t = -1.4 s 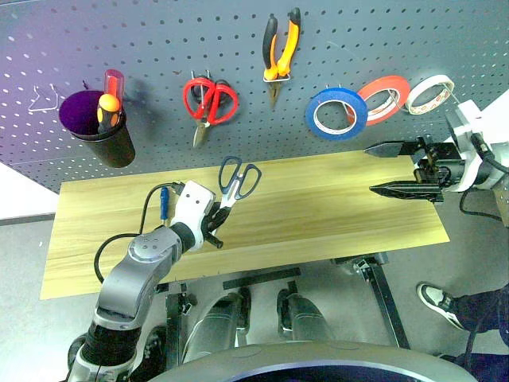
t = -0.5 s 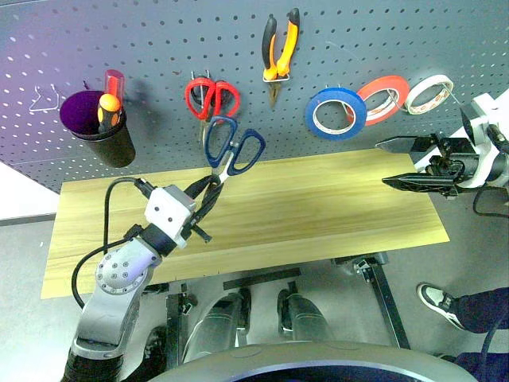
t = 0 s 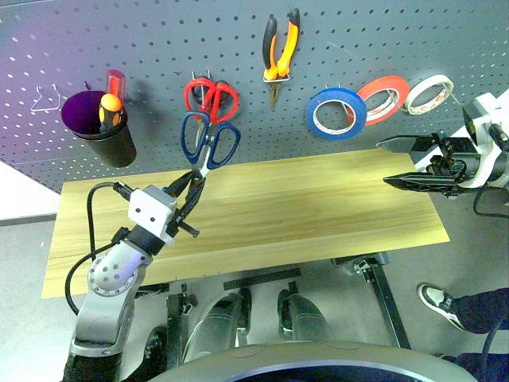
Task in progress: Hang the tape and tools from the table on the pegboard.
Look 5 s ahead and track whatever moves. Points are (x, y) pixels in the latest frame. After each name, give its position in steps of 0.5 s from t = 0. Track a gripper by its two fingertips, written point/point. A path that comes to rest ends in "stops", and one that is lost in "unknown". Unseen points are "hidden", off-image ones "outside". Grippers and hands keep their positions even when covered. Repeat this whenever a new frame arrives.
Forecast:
blue-handled scissors: (208, 148) (212, 133) (216, 118) (216, 114) stops
left gripper: (196, 171)/(204, 177) (200, 158)/(209, 164) (204, 145)/(213, 151) (204, 142)/(213, 148) (202, 143)/(210, 149) (195, 140)/(211, 151) (186, 152)/(217, 168) (166, 179)/(200, 191) (139, 188)/(179, 192) (124, 192)/(169, 191) (131, 200)/(173, 199)
right gripper: (376, 144)/(383, 179) (380, 143)/(392, 180) (384, 142)/(401, 180) (388, 141)/(411, 181) (391, 141)/(418, 182) (390, 142)/(417, 184) (386, 142)/(413, 185) (375, 142)/(397, 184) (370, 146)/(389, 187) (369, 151)/(385, 192) (371, 160)/(388, 201)

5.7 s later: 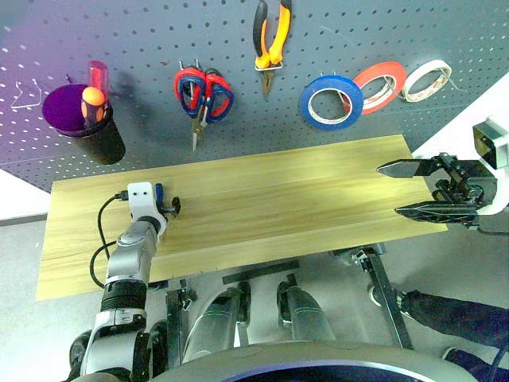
blue-handled scissors: (203, 106) (196, 101) (196, 101) (200, 100) (211, 99) (214, 99) (219, 105) (222, 114) (223, 117) (224, 120) (223, 122)
blue-handled screwdriver: (159, 208) (157, 207) (161, 207) (162, 211) (164, 199) (169, 184) (177, 159) (175, 116) (158, 73) (133, 43) (102, 28)
left gripper: (136, 198)/(177, 197) (140, 192)/(177, 190) (154, 191)/(168, 190) (156, 195)/(167, 194) (159, 182)/(171, 180) (166, 167)/(179, 167) (178, 140)/(192, 144) (176, 93)/(192, 100) (159, 48)/(178, 54) (138, 21)/(159, 24) (110, 0)/(133, 0)
right gripper: (376, 169)/(394, 210) (377, 175)/(397, 215) (376, 170)/(394, 211) (374, 164)/(391, 203) (372, 157)/(394, 196) (373, 150)/(394, 188) (372, 145)/(390, 183) (369, 145)/(385, 181) (367, 146)/(381, 182) stops

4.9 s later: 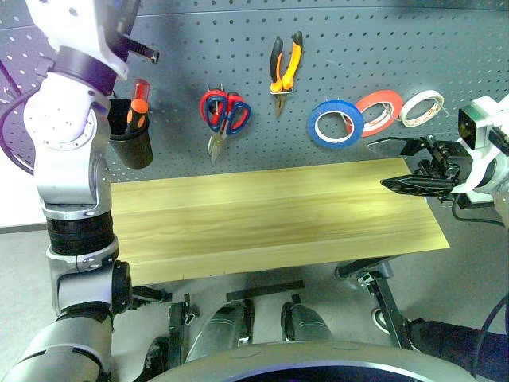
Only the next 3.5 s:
blue-handled screwdriver: (114, 20) (102, 39) (113, 57) (117, 84) (109, 111) (111, 124) (112, 130) hidden
left gripper: (122, 0)/(144, 0) (96, 2)/(121, 8) (106, 30)/(127, 36) (111, 64)/(129, 69) (100, 95)/(118, 99) (71, 98)/(120, 107) (45, 34)/(108, 41) (143, 29)/(192, 51)

